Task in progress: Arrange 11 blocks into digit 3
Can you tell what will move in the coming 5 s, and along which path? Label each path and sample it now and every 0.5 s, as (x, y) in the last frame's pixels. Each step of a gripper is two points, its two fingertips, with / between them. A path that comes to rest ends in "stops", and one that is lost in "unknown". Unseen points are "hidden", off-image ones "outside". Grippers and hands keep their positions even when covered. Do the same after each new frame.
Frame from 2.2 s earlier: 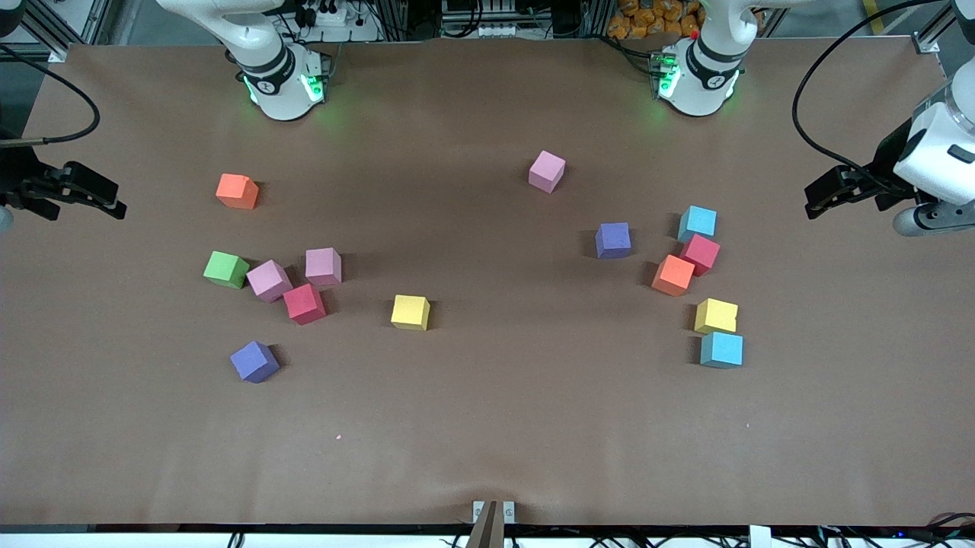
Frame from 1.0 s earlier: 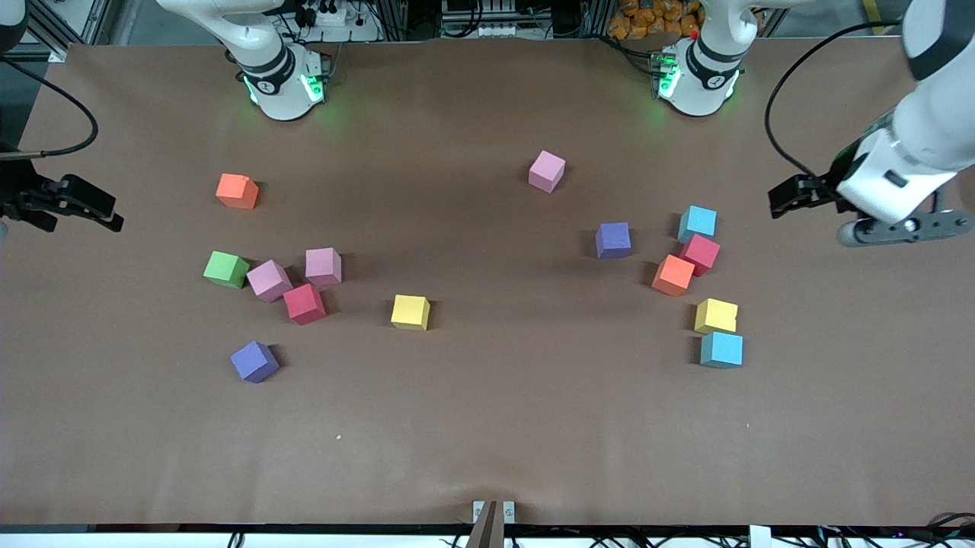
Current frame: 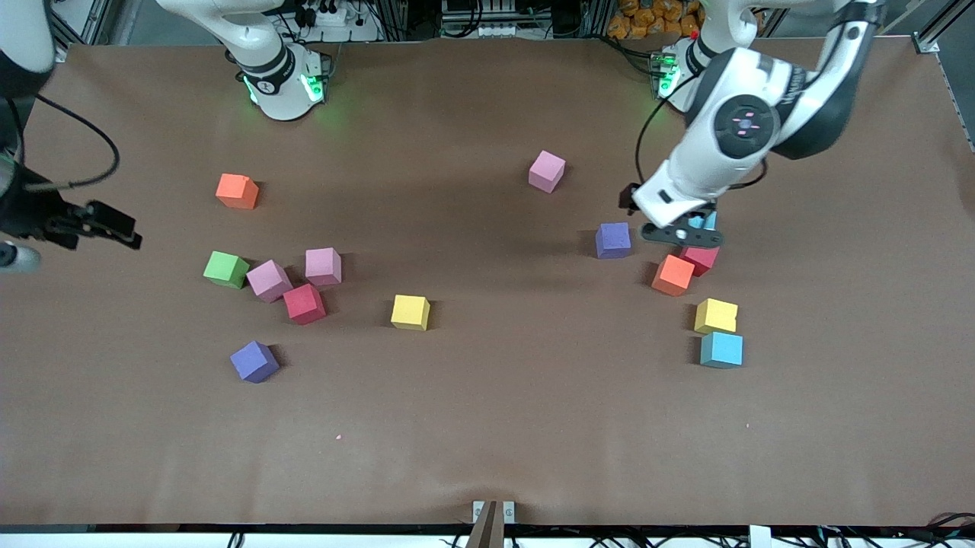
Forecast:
pink cube: (547, 170) (547, 170) (547, 170) (547, 170) (547, 170) (544, 171) (533, 173) (510, 168) (500, 168) stops
yellow cube: (410, 312) (410, 312) (410, 312) (410, 312) (410, 312) (410, 312) (410, 312) (410, 312) (405, 314) (378, 322) (364, 308)
robot's left gripper: (631, 212)/(678, 217) (594, 193)/(636, 203) (546, 166)/(583, 179) (529, 156)/(563, 169) (528, 158)/(561, 172) (530, 159)/(557, 169) (524, 167)/(545, 169) (495, 160)/(516, 159) (487, 162)/(508, 162) (479, 165)/(513, 165) (486, 188)/(525, 184)
robot's right gripper: (80, 245)/(138, 245) (189, 288)/(240, 284) (298, 316)/(344, 318) (338, 323)/(381, 329) (374, 313)/(416, 316) (383, 316)/(423, 318) (384, 316)/(424, 319) (385, 316)/(424, 318) (392, 318)/(418, 320) (365, 328)/(391, 328) (324, 334)/(351, 330)

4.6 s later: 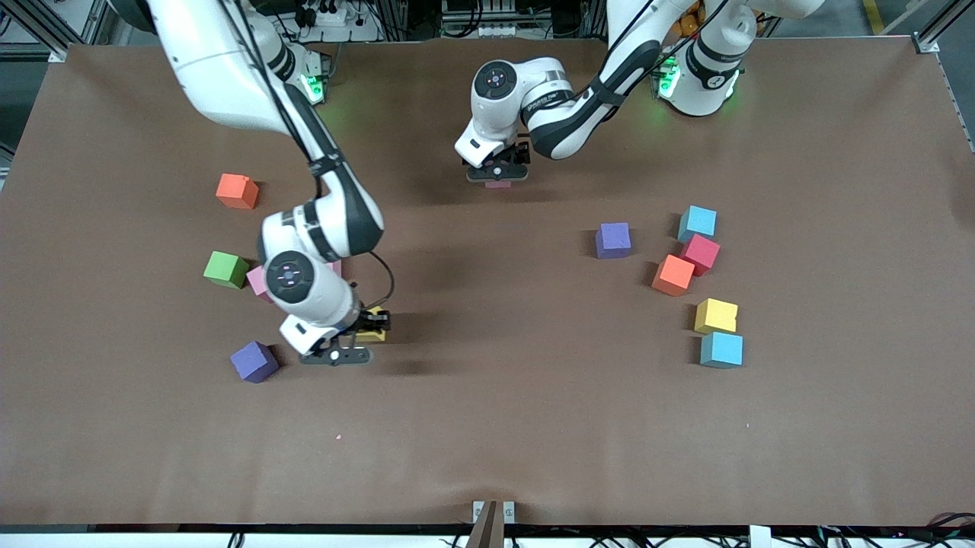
yellow cube: (370, 324) (363, 303) (355, 282) hidden (443, 183) (446, 184) (453, 181) (461, 174) (466, 172) stops
robot's left gripper: (477, 168)/(514, 167) (495, 199)/(534, 192) (563, 254)/(604, 238) (627, 291)/(669, 275) (619, 284)/(659, 272) (597, 259)/(636, 252) (598, 252)/(638, 249) (596, 245)/(634, 243) (608, 248)/(632, 246) (604, 242)/(626, 235) (595, 238)/(613, 224)
robot's right gripper: (354, 330)/(379, 330) (320, 334)/(347, 328) (358, 296)/(382, 280) (407, 244)/(420, 220) (440, 206)/(445, 184) (451, 196)/(452, 174) (457, 193)/(459, 172) (466, 185)/(466, 165) (471, 183)/(472, 163) stops

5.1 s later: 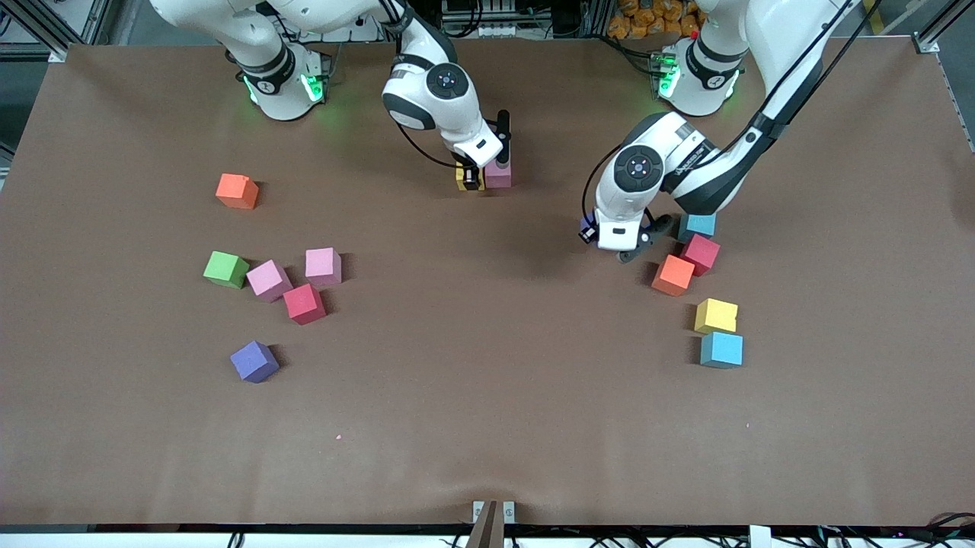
purple cube: (599, 227) (602, 223) (606, 219) (609, 214) (601, 208) (592, 203) (576, 194) (553, 181) (546, 174) (541, 170) (539, 170)
robot's left gripper: (593, 236)/(610, 221) (605, 230)/(619, 212) (607, 227)/(618, 206) (608, 227)/(618, 206) (598, 220)/(607, 199) (593, 215)/(600, 193) (580, 210)/(584, 187) (555, 194)/(556, 171) (546, 183)/(547, 161) stops
robot's right gripper: (475, 186)/(476, 165) (476, 186)/(476, 165) (476, 185)/(477, 165) (476, 186)/(478, 158) (475, 188)/(477, 155) (463, 186)/(467, 153) (410, 211)/(422, 176) (329, 264)/(341, 226) (299, 276)/(308, 238) (307, 272)/(312, 235) (324, 274)/(328, 238)

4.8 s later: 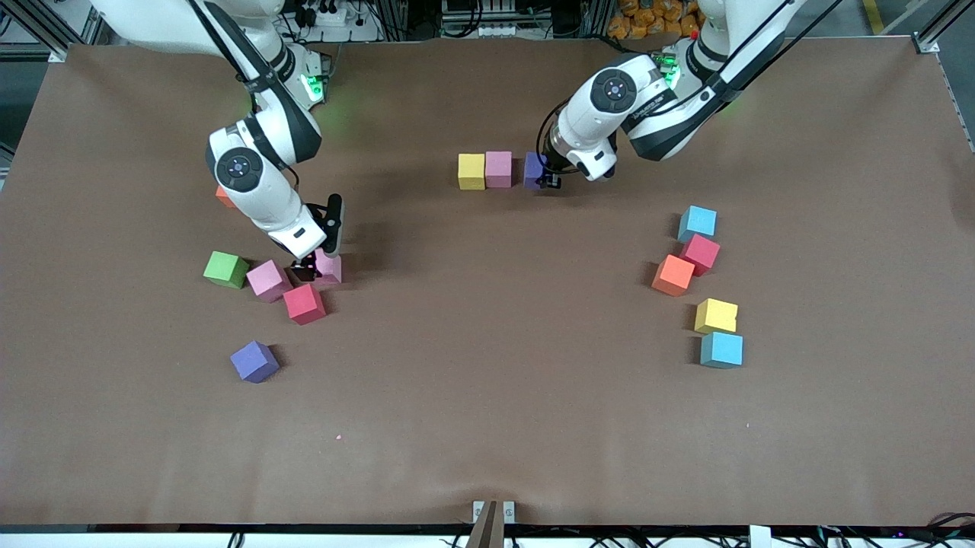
pink cube: (323, 266) (323, 266) (323, 266) (322, 267) (321, 268) (322, 268) (324, 268) (336, 270) (347, 271) (368, 267) (395, 254)
robot's left gripper: (540, 182)/(542, 161) (541, 180)/(542, 159) (538, 181)/(539, 160) (534, 180)/(535, 160) (535, 184)/(536, 163) (529, 186)/(530, 165) (528, 184)/(528, 163) (528, 184)/(528, 163) (525, 188)/(525, 157) (523, 202)/(525, 167) (521, 202)/(527, 167)
robot's right gripper: (317, 275)/(321, 238) (324, 274)/(328, 238) (323, 277)/(327, 241) (310, 282)/(317, 246) (309, 283)/(316, 247) (318, 279)/(324, 243) (319, 279)/(325, 243) (320, 276)/(324, 252) (317, 287)/(325, 264) (360, 277)/(378, 258) (374, 263)/(398, 250)

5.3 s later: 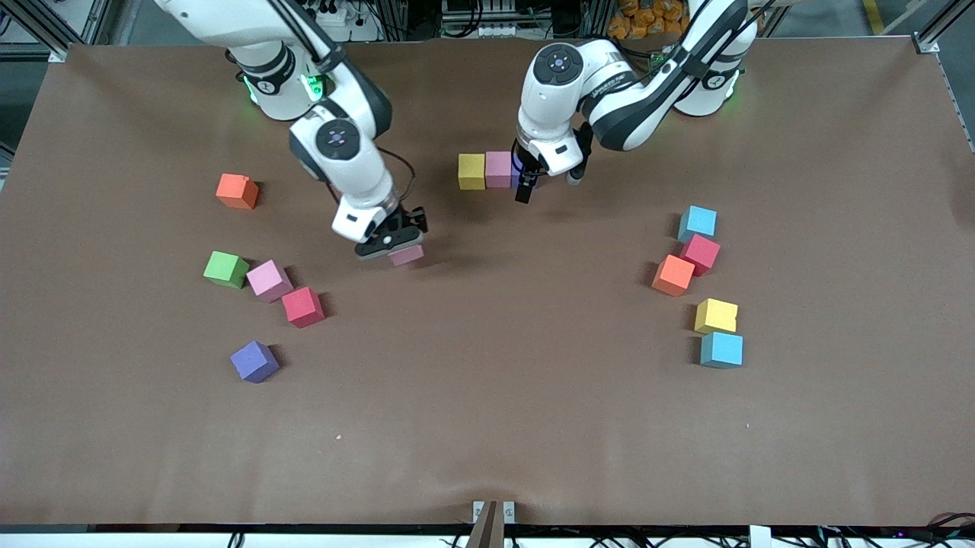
pink cube: (405, 248) (449, 218) hidden hidden hidden hidden hidden hidden hidden hidden (471, 193)
robot's left gripper: (523, 200)/(533, 165) (552, 217)/(572, 184) (598, 243)/(631, 215) (635, 264)/(674, 240) (655, 265)/(701, 253) (667, 268)/(713, 261) (667, 270)/(713, 263) (655, 269)/(699, 263) (660, 268)/(705, 264) (658, 266)/(702, 272) (649, 266)/(690, 281)
robot's right gripper: (392, 250)/(417, 242) (440, 217)/(466, 215) (453, 207)/(478, 208) (460, 203)/(484, 205) (460, 201)/(484, 203) (459, 200)/(483, 200) (460, 196)/(484, 196) (460, 196)/(484, 195) (460, 197)/(484, 196) (453, 199)/(489, 198) (438, 229)/(477, 231)

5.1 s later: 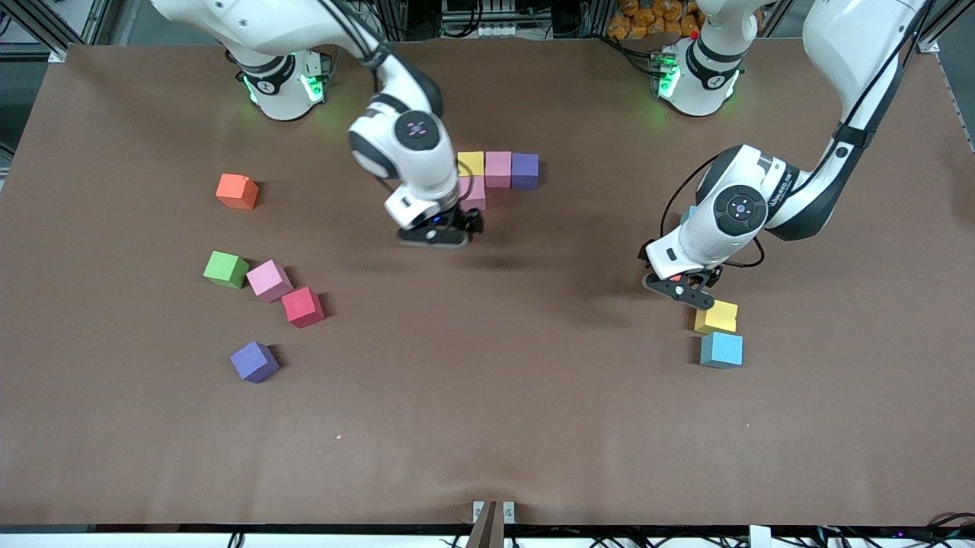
red cube: (303, 307) (303, 307) (303, 307) (303, 307) (306, 308) (312, 309) (318, 310) (377, 290) (432, 254) (453, 244) (466, 237)
orange cube: (672, 276) (672, 276) (672, 276) (672, 276) (672, 277) (672, 280) (672, 283) (681, 280) (697, 283) (704, 286) (707, 288)
robot's left gripper: (650, 266)/(690, 281) (656, 266)/(695, 282) (653, 265)/(691, 281) (655, 266)/(692, 282) (660, 270)/(683, 280) (656, 272)/(681, 277) (662, 274)/(687, 277) (669, 276)/(695, 276) (688, 281)/(715, 277) (696, 284)/(724, 279) (699, 287)/(726, 281)
robot's right gripper: (427, 237)/(467, 240) (328, 291)/(370, 292) (266, 309)/(308, 295) (265, 310)/(304, 293) (279, 311)/(316, 294) (289, 314)/(322, 298) (303, 315)/(326, 304) (363, 292)/(387, 285) (423, 253)/(447, 250) (442, 244)/(465, 244) (457, 233)/(480, 234)

